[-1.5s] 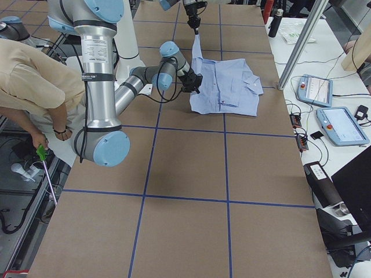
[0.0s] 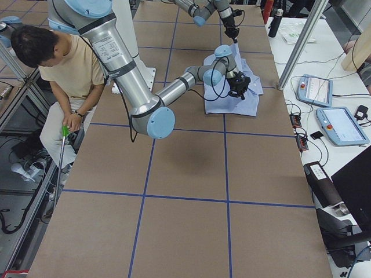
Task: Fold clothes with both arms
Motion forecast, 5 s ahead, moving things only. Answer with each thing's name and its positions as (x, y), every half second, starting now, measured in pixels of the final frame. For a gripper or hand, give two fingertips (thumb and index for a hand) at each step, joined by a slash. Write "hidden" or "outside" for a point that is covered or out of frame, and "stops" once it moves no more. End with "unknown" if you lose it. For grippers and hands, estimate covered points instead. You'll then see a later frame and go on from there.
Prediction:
green-handled reacher stick: (60, 164) (66, 165) (71, 165) (71, 165) (71, 164) (72, 164) (73, 163) (73, 161) stops
hand on the left: (67, 124)/(65, 128) (69, 128)/(66, 132) (71, 132)/(68, 135) (70, 130)/(67, 134) (70, 129)/(67, 132) (71, 127)/(68, 131) (71, 126)/(68, 130) (72, 124)/(69, 128) stops
robot's left gripper: (237, 45)/(237, 45) (243, 51)/(243, 51) (246, 53)/(246, 53) (245, 55)/(246, 55) (244, 54)/(248, 54) (245, 52)/(248, 52) stops
robot's right gripper: (245, 102)/(245, 102) (249, 108)/(248, 108) (251, 113)/(250, 113) (251, 113)/(251, 113) (256, 108)/(251, 112) (251, 102)/(244, 107) (224, 105)/(216, 111) (214, 106)/(206, 113) (212, 108)/(204, 114) (209, 111)/(207, 113) (207, 109)/(207, 109)

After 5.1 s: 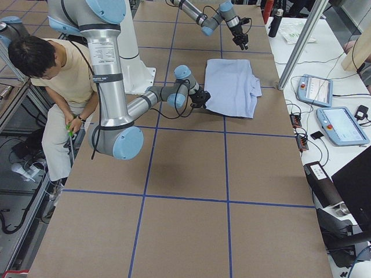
light blue shirt: (232, 88) (217, 92) (201, 96) (194, 98) (194, 98) (194, 98) (194, 98) (197, 95) (203, 90) (207, 88) (211, 87)
robot's left gripper: (243, 51)/(247, 50) (239, 47)/(242, 46) (224, 49)/(227, 48) (208, 59)/(212, 59) (202, 64)/(205, 65) (199, 67)/(202, 68) (198, 68)/(202, 69) (200, 68)/(200, 68) (215, 64)/(215, 64) (241, 64)/(241, 64) (247, 63)/(249, 64)
robot's right gripper: (205, 108)/(205, 108) (176, 103)/(176, 103) (145, 96)/(142, 99) (155, 82)/(146, 92) (168, 82)/(158, 92) (169, 83)/(159, 93) (170, 83)/(160, 93) (170, 83)/(160, 93) (170, 83)/(160, 94) (171, 83)/(161, 93) (175, 84)/(165, 94)

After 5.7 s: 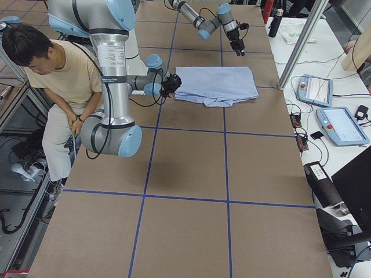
robot's left gripper: (239, 56)/(242, 56) (238, 56)/(242, 56) (238, 56)/(242, 56) (238, 56)/(242, 56) (237, 56)/(241, 56) (236, 55)/(240, 54) (212, 54)/(216, 53) (185, 62)/(189, 60) (177, 66)/(181, 66) (176, 67)/(179, 67) (175, 68)/(179, 68)
robot's right gripper: (179, 87)/(170, 96) (179, 88)/(170, 97) (182, 91)/(174, 99) (183, 91)/(175, 98) (180, 93)/(179, 94) (179, 93)/(179, 93) (179, 91)/(179, 92) stops

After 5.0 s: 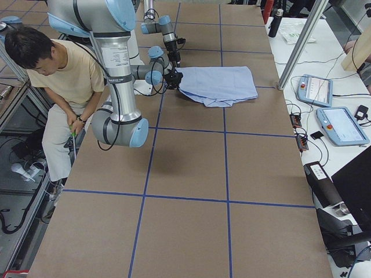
light blue shirt: (216, 85) (216, 85) (216, 85) (216, 85) (214, 84) (212, 83) (215, 84) (220, 85) (225, 86) (230, 87) (234, 87)
robot's left gripper: (175, 68)/(179, 68) (174, 69)/(177, 69) (174, 70)/(176, 70) (175, 70)/(175, 70) (175, 64)/(175, 64) (174, 50)/(174, 50) (194, 55)/(194, 55) (214, 53)/(215, 53) (227, 55)/(227, 55) (232, 59)/(232, 59) (237, 59)/(237, 59)
robot's right gripper: (179, 90)/(179, 90) (179, 90)/(179, 90) (179, 90)/(179, 90) (179, 90)/(179, 90) (178, 89)/(178, 89) (177, 81)/(177, 82) (199, 78)/(198, 78) (220, 81)/(219, 81) (234, 83)/(233, 83) (242, 86)/(242, 86) (249, 84)/(248, 84)

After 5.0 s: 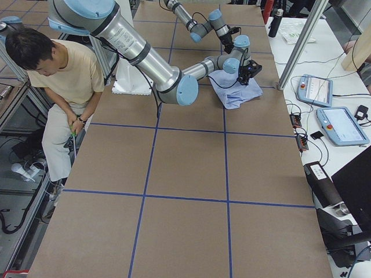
light blue shirt: (234, 87) (239, 87) (245, 86) (249, 86) stops
hand on the right: (72, 130)/(75, 136) (72, 130)/(75, 136) (72, 130)/(75, 136) (72, 130)/(75, 136) (72, 130)/(75, 136) (72, 130)/(75, 136) (72, 130)/(75, 136) (71, 128)/(74, 134) (63, 109)/(63, 113) (55, 90)/(52, 93) outside
robot's left gripper: (237, 59)/(237, 59) (241, 56)/(242, 56) (246, 51)/(247, 51) (248, 53)/(248, 53) (247, 52)/(253, 50) (244, 48)/(249, 47) (238, 33)/(239, 34) (234, 10)/(232, 13) outside outside outside
robot's right gripper: (248, 84)/(248, 84) (256, 79)/(256, 80) (260, 78)/(260, 79) (262, 79)/(261, 79) (269, 68)/(260, 76) (268, 70)/(259, 79) (268, 89)/(261, 100) (263, 121)/(260, 136) (238, 163)/(239, 182) (204, 175)/(204, 195) (202, 174)/(202, 194)

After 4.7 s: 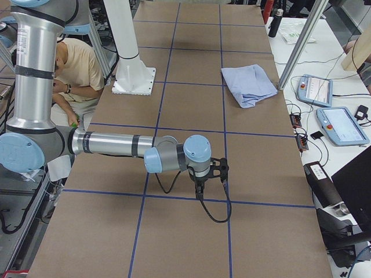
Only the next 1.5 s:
robot's right gripper: (201, 175)/(200, 195) (203, 172)/(203, 192) (209, 167)/(210, 187) (213, 164)/(213, 183)

